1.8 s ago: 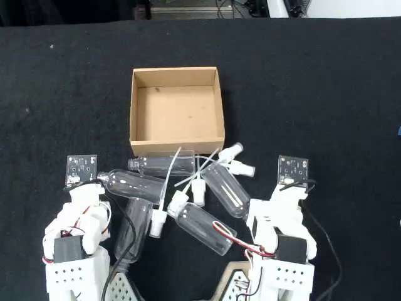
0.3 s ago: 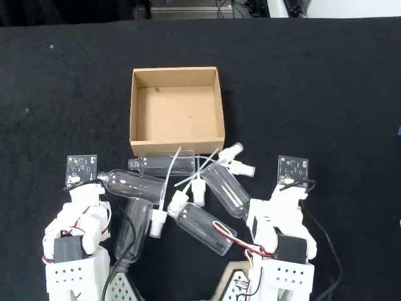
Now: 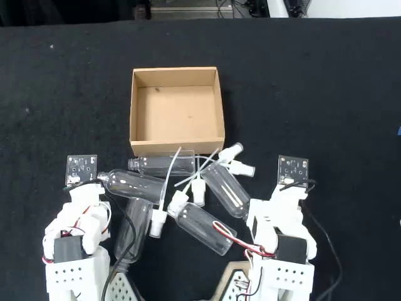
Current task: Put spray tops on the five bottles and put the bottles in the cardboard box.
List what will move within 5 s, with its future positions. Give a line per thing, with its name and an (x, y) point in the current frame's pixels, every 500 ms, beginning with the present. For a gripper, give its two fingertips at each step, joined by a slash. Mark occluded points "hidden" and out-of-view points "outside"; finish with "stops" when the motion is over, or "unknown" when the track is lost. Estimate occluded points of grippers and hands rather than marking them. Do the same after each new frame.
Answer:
clear plastic bottle: (133, 185) (133, 185) (133, 185) (133, 185) (133, 185) (133, 185) (133, 185) (126, 182) (99, 185) (82, 194) (82, 193)
left gripper: (90, 202)/(95, 202) (90, 202)/(95, 202) (90, 202)/(95, 202) (76, 184)/(83, 184) (63, 166)/(73, 167) (73, 171)/(106, 170) (101, 187)/(136, 174) (102, 185)/(135, 167) (70, 187)/(99, 162) (50, 188)/(78, 161) (49, 193)/(76, 166)
right gripper: (278, 196)/(283, 197) (278, 196)/(283, 197) (278, 196)/(283, 197) (268, 189)/(274, 188) (259, 181)/(265, 180) stops

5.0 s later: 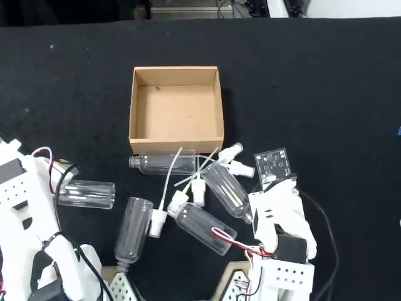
clear plastic bottle: (82, 193) (73, 188) (63, 183) (55, 187) (52, 204) (51, 205) (49, 205) (45, 206) hidden hidden hidden
left gripper: (49, 193)/(76, 166) (44, 189)/(69, 163) (38, 184)/(62, 159) (32, 186)/(59, 166) (15, 206)/(49, 196) (17, 200)/(56, 189) (22, 192)/(65, 182) (19, 194)/(65, 187) (16, 195)/(57, 192) (15, 198)/(54, 201) (14, 201)/(52, 211)

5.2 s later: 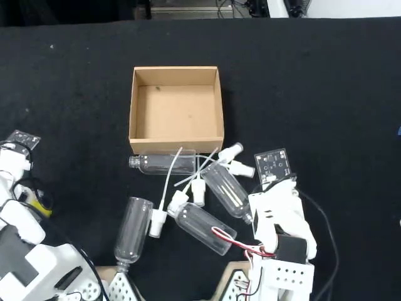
clear plastic bottle: hidden hidden (39, 194) (74, 165) (85, 161) (83, 159) (80, 157) (79, 156) (71, 151) (71, 147) (73, 145)
left gripper: (14, 202)/(51, 214) (14, 204)/(51, 218) (24, 179)/(61, 184) (59, 147)/(95, 149) (65, 143)/(100, 140) (61, 140)/(96, 136) (58, 138)/(93, 133) (58, 139)/(92, 135) (54, 136)/(86, 130) (55, 133)/(87, 126) (59, 130)/(90, 124)
right gripper: (259, 182)/(265, 181) (259, 182)/(265, 181) (259, 182)/(265, 181) (259, 182)/(265, 181) (262, 178)/(267, 176) (267, 166)/(273, 165) (268, 164)/(275, 162) (256, 165)/(267, 160) (248, 166)/(264, 159) (242, 170)/(259, 160) (236, 175)/(253, 162)

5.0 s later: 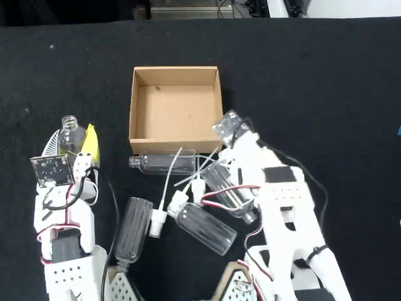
clear plastic bottle: (73, 145) (70, 138) (65, 132) stops
white spray top with tube: (221, 159) (221, 159) (220, 159) (228, 149) (241, 132) (252, 118) stops
white spray top with tube: (230, 166) (230, 166) (229, 167) (249, 164) (283, 161) (309, 158) (301, 162) (296, 164) hidden hidden hidden
clear plastic bottle: (228, 192) (227, 193) (222, 196) (220, 198) stops
clear plastic bottle: (203, 228) (203, 228) (200, 232) stops
left gripper: (59, 130)/(90, 124) (54, 120)/(87, 115) (49, 112)/(83, 106) (46, 109)/(81, 102) stops
right gripper: (236, 175)/(253, 162) (234, 176)/(250, 162) (234, 176)/(244, 163) (254, 174)/(263, 164) (288, 174)/(298, 166) (313, 173)/(326, 168) (305, 174)/(326, 173) (304, 165)/(327, 163) (289, 150)/(313, 147) (264, 134)/(288, 135) (243, 123)/(266, 126)

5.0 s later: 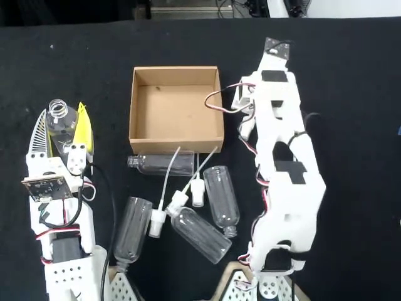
clear plastic bottle: (63, 129) (63, 129) (63, 129) (63, 129) (63, 129) (63, 129) (63, 129) (63, 129) (61, 126) (79, 131) (125, 147)
white spray top with tube: (250, 118) (251, 120) (300, 119) hidden hidden (336, 204) (339, 202) (344, 197) (321, 143) (288, 96) (250, 76)
left gripper: (46, 109)/(81, 102) (46, 109)/(81, 102) (46, 109)/(81, 102) (46, 109)/(81, 102) (46, 109)/(81, 102) (46, 109)/(81, 102) (46, 109)/(81, 102) (46, 109)/(81, 102) (43, 107)/(79, 99) (62, 111)/(98, 107) (116, 126)/(150, 132)
right gripper: (243, 123)/(266, 126) (242, 125)/(257, 129) (291, 121)/(305, 126) (331, 161)/(341, 170) (342, 172)/(354, 176) (335, 195)/(339, 186) (335, 203)/(337, 193) (337, 190)/(349, 183) (313, 135)/(328, 132) (278, 90)/(296, 89) (237, 75)/(260, 70)

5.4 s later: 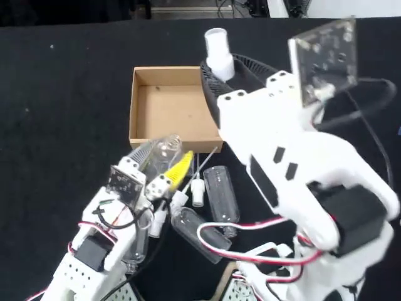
clear plastic bottle: (162, 159) (165, 143) (165, 148) (164, 149) (164, 150) (164, 151) (164, 150) (164, 149) (164, 150) (163, 153) (162, 154)
white spray top with tube: (220, 60) (216, 58) (214, 56) (167, 66) (161, 79) (157, 91) (166, 113) (175, 128) stops
left gripper: (159, 139)/(192, 151) (162, 117)/(194, 131) (165, 122)/(197, 136) (165, 122)/(197, 136) (164, 123)/(196, 137) (163, 123)/(195, 137) (164, 122)/(196, 136) (165, 121)/(197, 135) (164, 122)/(196, 136) (163, 126)/(195, 139) (162, 129)/(194, 141)
right gripper: (204, 63)/(231, 55) (197, 62)/(227, 52) (194, 60)/(225, 50) (150, 74)/(177, 57) (145, 85)/(173, 66) (141, 94)/(167, 77) (151, 123)/(180, 99) (189, 144)/(216, 119) (261, 124)/(267, 122) (264, 138)/(269, 135) (265, 147)/(271, 144)

